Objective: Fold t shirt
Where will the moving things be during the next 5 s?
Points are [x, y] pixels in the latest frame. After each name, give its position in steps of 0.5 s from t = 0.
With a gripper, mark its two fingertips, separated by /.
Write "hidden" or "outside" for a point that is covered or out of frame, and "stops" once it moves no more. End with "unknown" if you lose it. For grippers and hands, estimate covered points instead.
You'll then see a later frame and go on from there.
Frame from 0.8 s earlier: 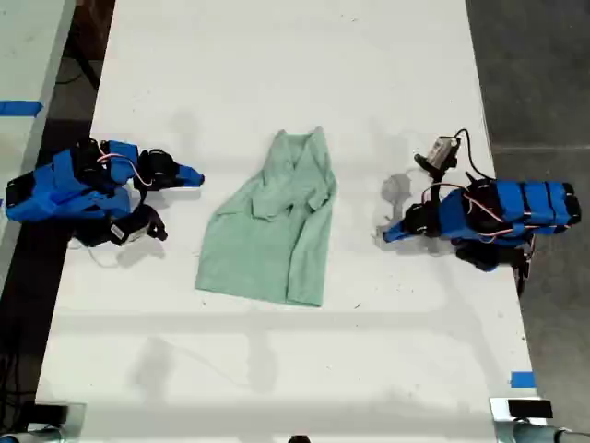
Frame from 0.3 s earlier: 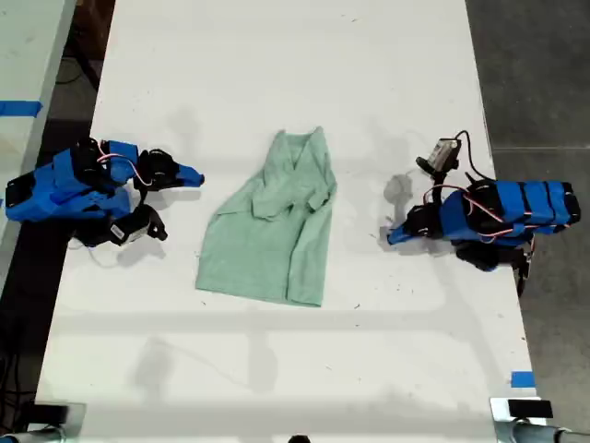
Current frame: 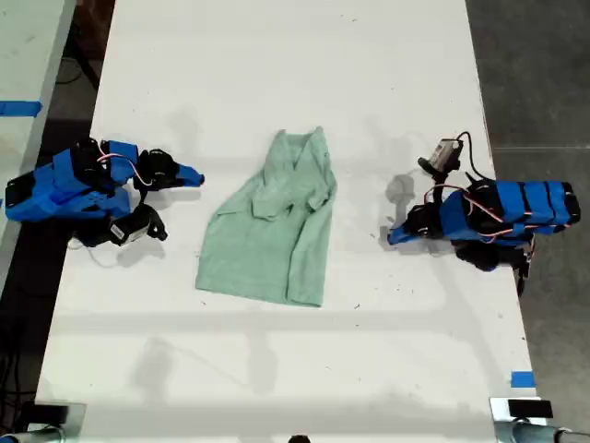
green t-shirt: [275, 228] [275, 228] [275, 228] [268, 230] [268, 230] [275, 231] [289, 231] stops
robot's left gripper: [202, 181]/[202, 181] [220, 226]/[236, 226] [207, 243]/[226, 243] [210, 246]/[213, 246] [215, 238]/[215, 238] [260, 251]/[260, 251] [284, 254]/[284, 254] [295, 253]/[310, 259] [277, 228]/[280, 229] [204, 202]/[204, 202] [205, 207]/[205, 207]

